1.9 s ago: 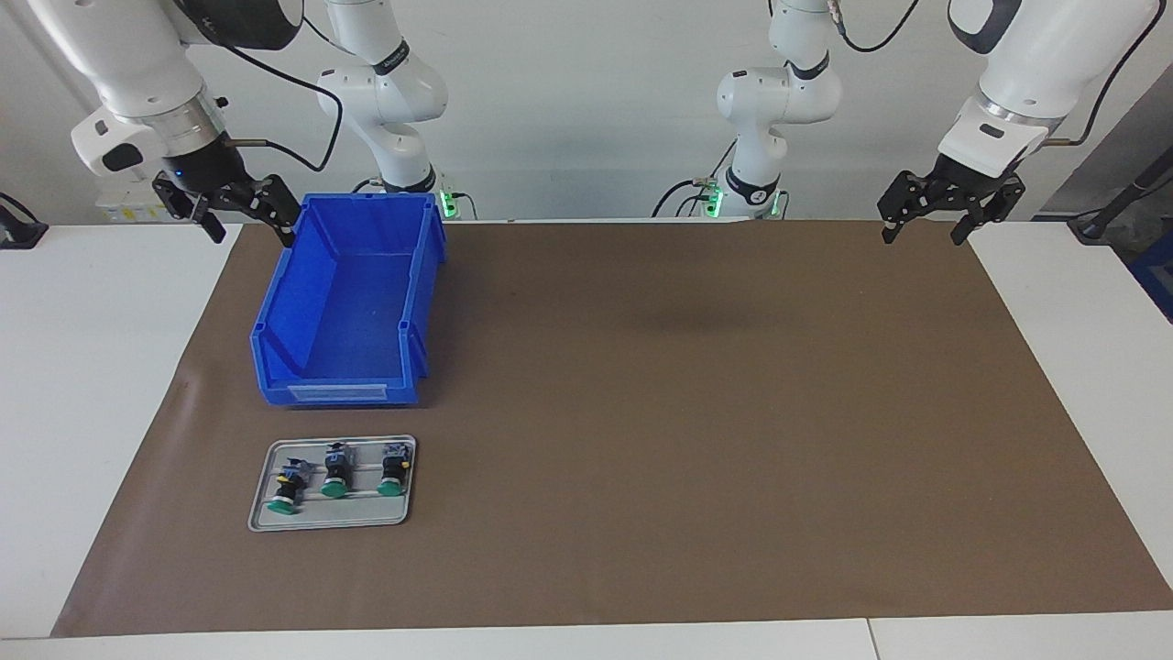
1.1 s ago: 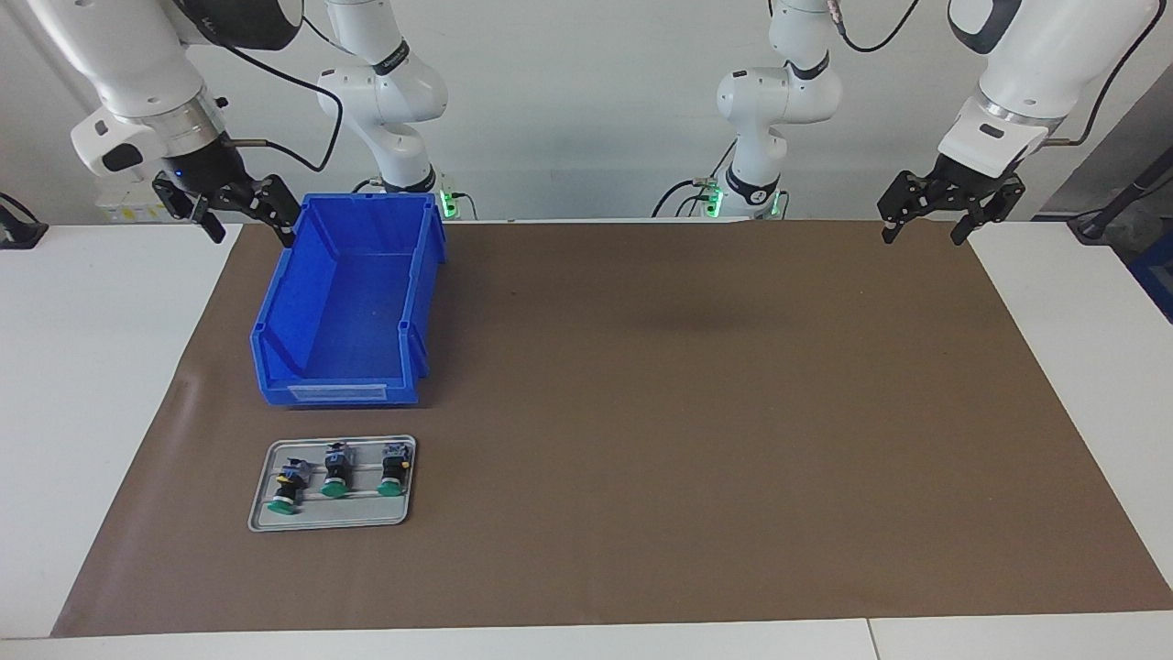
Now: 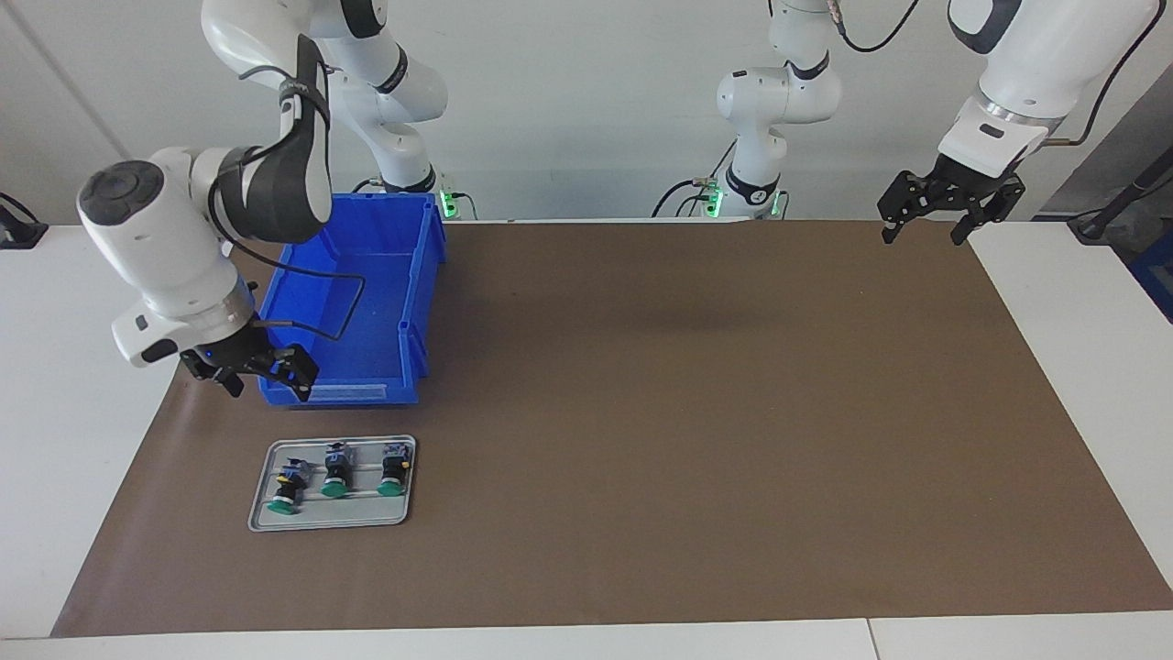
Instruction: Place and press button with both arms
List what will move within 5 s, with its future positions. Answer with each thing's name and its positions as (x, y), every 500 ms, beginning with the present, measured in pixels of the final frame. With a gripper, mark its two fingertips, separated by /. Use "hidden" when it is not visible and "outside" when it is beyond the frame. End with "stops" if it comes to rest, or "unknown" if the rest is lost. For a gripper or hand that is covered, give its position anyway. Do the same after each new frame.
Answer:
green-capped push button: (337, 469) (337, 469) (337, 469) (334, 472) (330, 474) (328, 457) (432, 431) (502, 412) (558, 396) (615, 379) (627, 376)
robot's right gripper: (241, 390)/(304, 395) (284, 458)/(344, 456) (310, 468)/(365, 461) (320, 468)/(359, 461) (323, 472)/(343, 469) (316, 444)/(337, 447) (437, 417)/(450, 430) (574, 379)/(581, 394) (633, 374)/(637, 387) (632, 370)/(635, 384) (624, 360)/(630, 388)

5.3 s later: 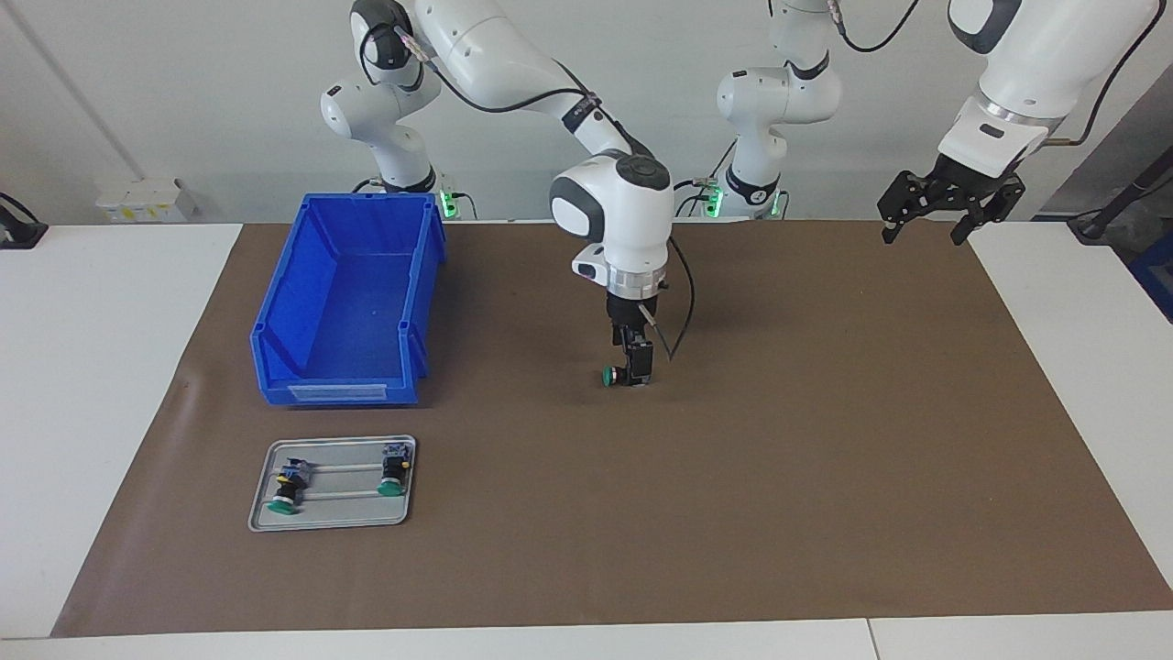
robot's left gripper: (892, 237)/(957, 237) (892, 237)/(957, 237) (872, 237)/(938, 239) (850, 261)/(916, 274) (773, 268)/(826, 298) (689, 294)/(722, 335) (635, 330)/(657, 370) (610, 356)/(627, 396) (601, 360)/(616, 398) (601, 364)/(615, 400) (602, 378)/(609, 395)
robot's right gripper: (617, 347)/(631, 383) (510, 346)/(541, 382) (369, 350)/(417, 377) (273, 301)/(331, 320) (213, 246)/(278, 258) (229, 249)/(296, 257) (236, 248)/(302, 256) (240, 234)/(305, 241) stops

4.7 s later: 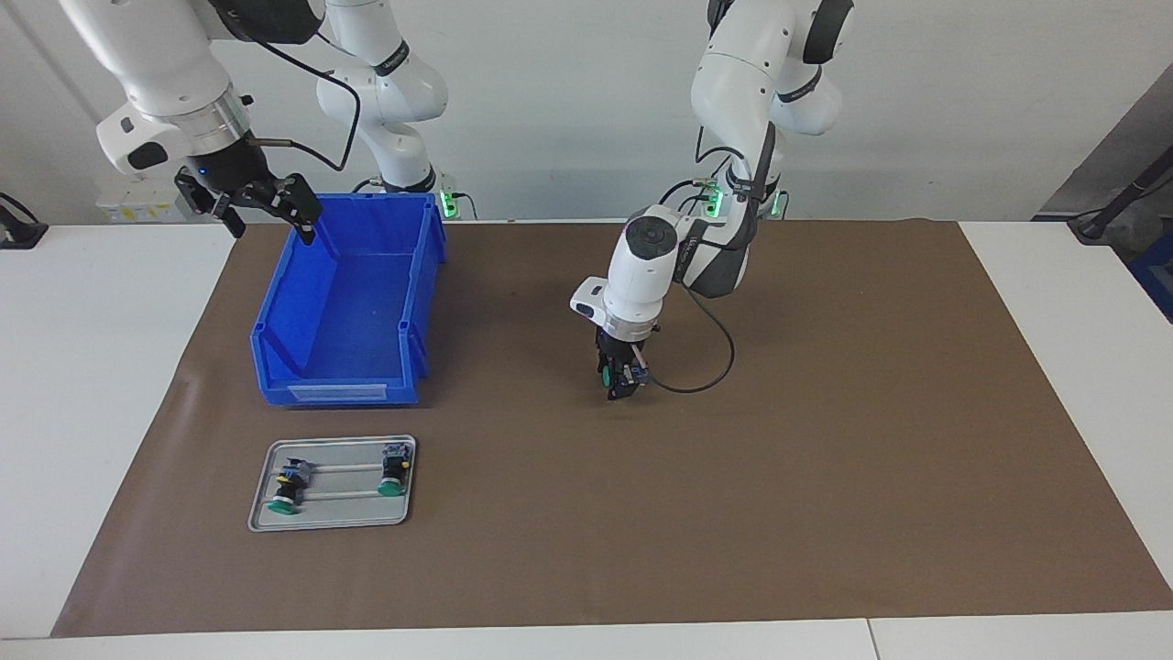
green-capped push button: (623, 376) (623, 377) (637, 378) (684, 379) (706, 385) (708, 379) (695, 372) (674, 362) (674, 349) (673, 339) (673, 337)
robot's left gripper: (602, 371)/(613, 398) (603, 380)/(610, 397) (612, 381)/(621, 399) (666, 377)/(678, 397) (692, 386)/(704, 405) (695, 380)/(708, 400) (678, 367)/(691, 386) (662, 357)/(676, 376) (663, 342)/(676, 358) (663, 331)/(675, 347) (662, 329)/(675, 345)

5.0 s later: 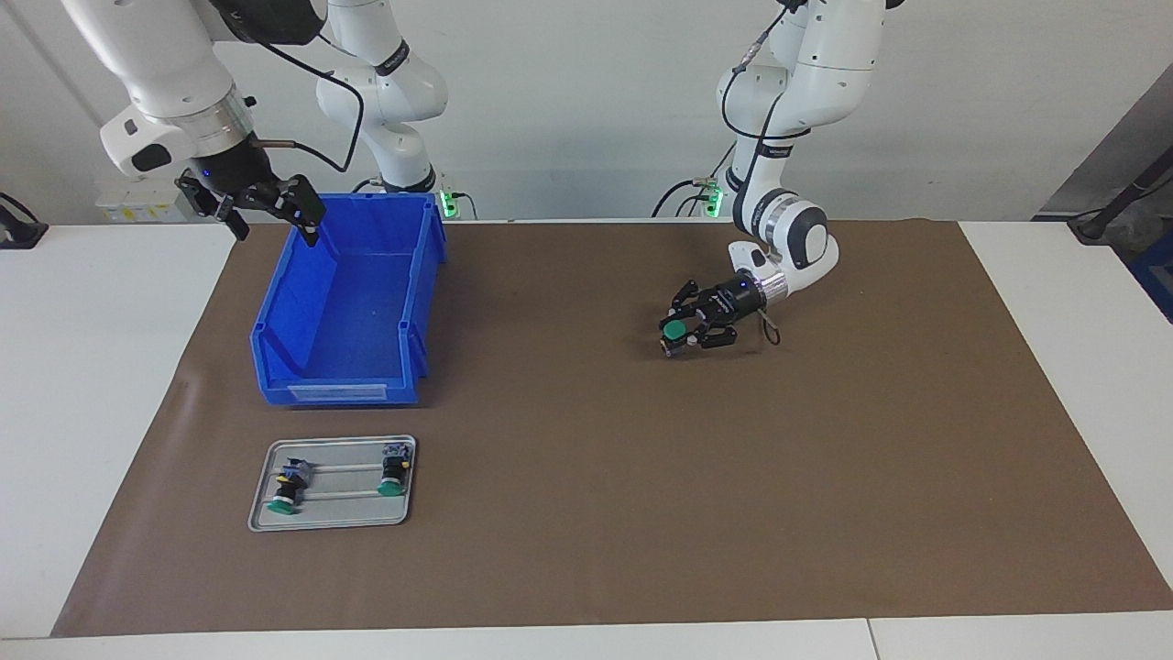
robot's left gripper: (663, 329)/(675, 345) (662, 328)/(675, 345) (662, 318)/(690, 353) (676, 318)/(703, 354) (713, 316)/(739, 352) (753, 319)/(776, 355) (788, 296)/(817, 336) (784, 286)/(817, 326) (744, 291)/(786, 319) (708, 309)/(723, 316) (688, 312)/(689, 313)

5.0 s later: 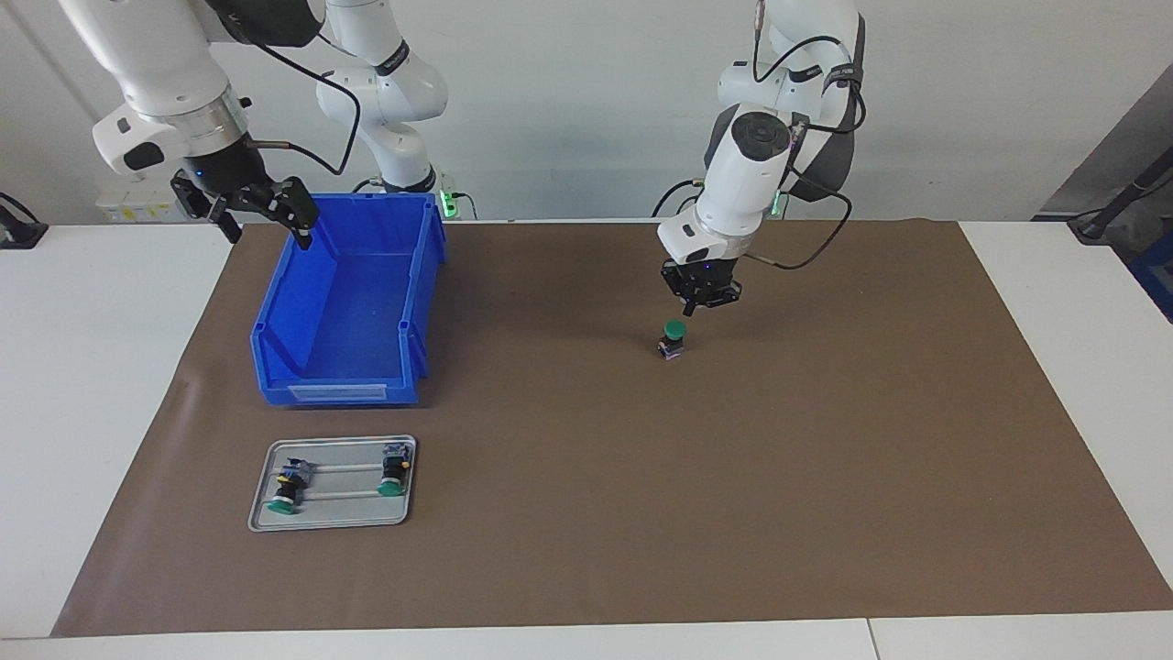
robot's left gripper: (688, 312)/(688, 312) (685, 322)/(686, 322) (676, 336)/(676, 336) (678, 336)/(678, 337) (693, 332)/(694, 332) (739, 331)/(785, 338) (820, 315)/(877, 317) (889, 254)/(952, 255) (891, 237)/(954, 239) stops
robot's right gripper: (239, 238)/(305, 244) (239, 238)/(305, 244) (239, 238)/(305, 244) (239, 238)/(305, 244) (239, 238)/(305, 244) (246, 240)/(313, 244) (361, 267)/(428, 264) (556, 300)/(614, 292) (638, 309)/(689, 296) (654, 350)/(699, 336) (658, 344)/(702, 329)

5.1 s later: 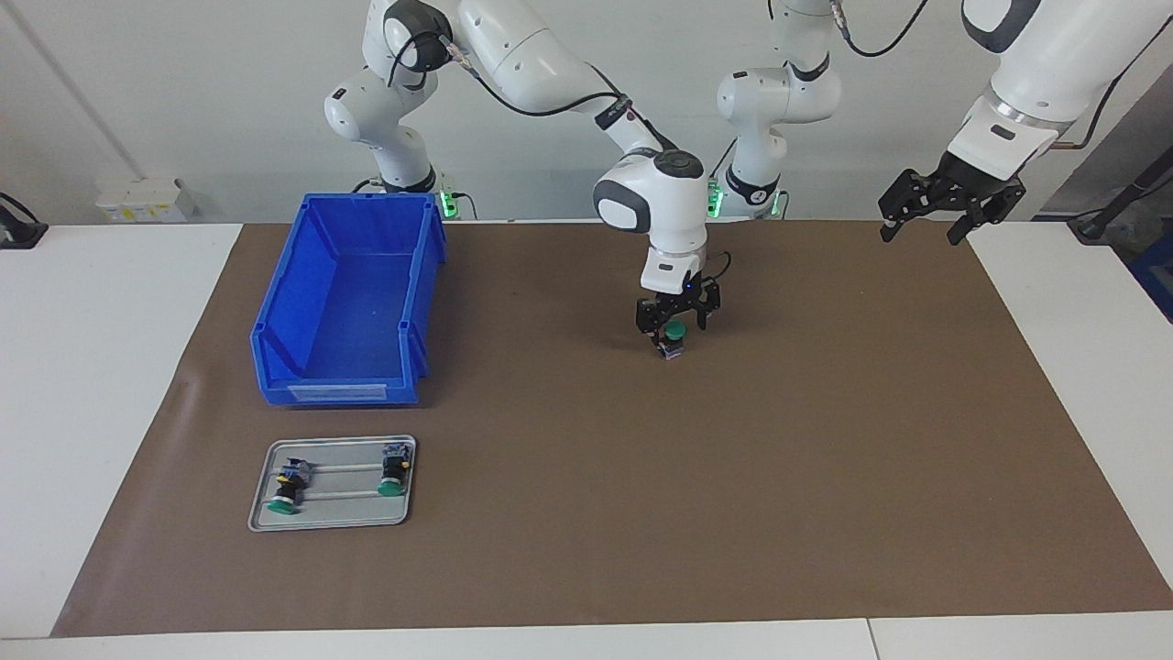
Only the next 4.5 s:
green-capped push button: (673, 339) (673, 339) (674, 337) (654, 334) (541, 332) (399, 327) (334, 331) (339, 342) (348, 353) (355, 354)
robot's right gripper: (657, 344)/(700, 330) (660, 345)/(694, 334) (662, 344)/(681, 338) (647, 343)/(669, 338) (526, 337)/(554, 334) (357, 329)/(385, 323) (323, 336)/(348, 329) (331, 349)/(353, 341) (339, 358)/(361, 351) (337, 358)/(367, 348)

